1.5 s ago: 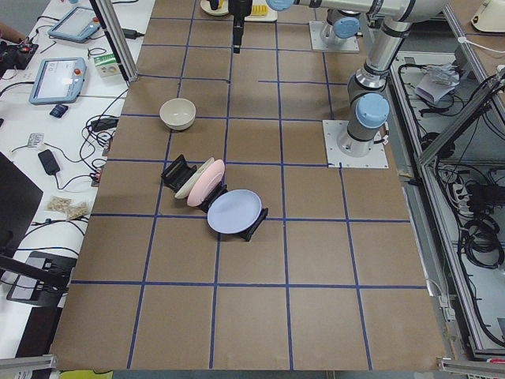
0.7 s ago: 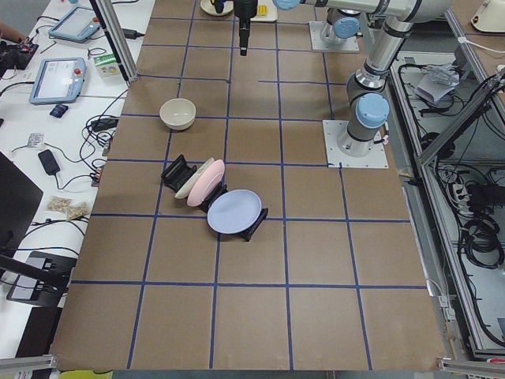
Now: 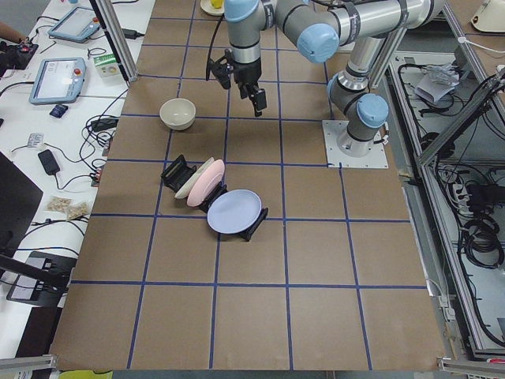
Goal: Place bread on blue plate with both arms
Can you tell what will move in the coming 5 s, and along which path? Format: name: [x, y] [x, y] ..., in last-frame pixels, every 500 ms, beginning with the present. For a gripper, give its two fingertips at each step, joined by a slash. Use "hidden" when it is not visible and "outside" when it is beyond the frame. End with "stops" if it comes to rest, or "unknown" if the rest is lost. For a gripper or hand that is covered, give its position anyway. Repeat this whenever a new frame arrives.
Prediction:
blue plate: [234, 212] [234, 212] [234, 212] [234, 212] [234, 212] [234, 212] [234, 211] [235, 208] [256, 185] [252, 147] [246, 109]
left gripper: [258, 116]/[263, 110] [259, 159]/[265, 153] [261, 202]/[268, 197] [257, 228]/[266, 222] [249, 236]/[260, 229] [248, 235]/[256, 229] [249, 231]/[254, 227] [251, 225]/[255, 221] [272, 199]/[276, 196] [264, 163]/[267, 160] [254, 126]/[255, 123]

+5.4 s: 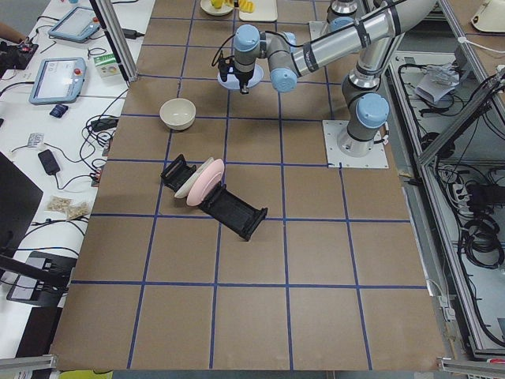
yellow ridged bread: [241, 5] [238, 18] [237, 33] [237, 51] [237, 67] [239, 74] [239, 77] stops
left gripper: [245, 93]/[245, 90] [245, 91]/[245, 88] [243, 90]/[243, 86] [240, 90]/[241, 86] [238, 88]/[239, 84] [240, 76]/[241, 72] [244, 64]/[244, 60] [245, 56]/[245, 52] [238, 57]/[238, 53] stops
right gripper: [236, 7]/[237, 3] [234, 20]/[234, 16] [233, 36]/[233, 31] [233, 54]/[233, 49] [233, 70]/[233, 65] [236, 76]/[236, 72] [235, 78]/[235, 72] [234, 72]/[234, 66] [234, 51]/[234, 45] outside outside

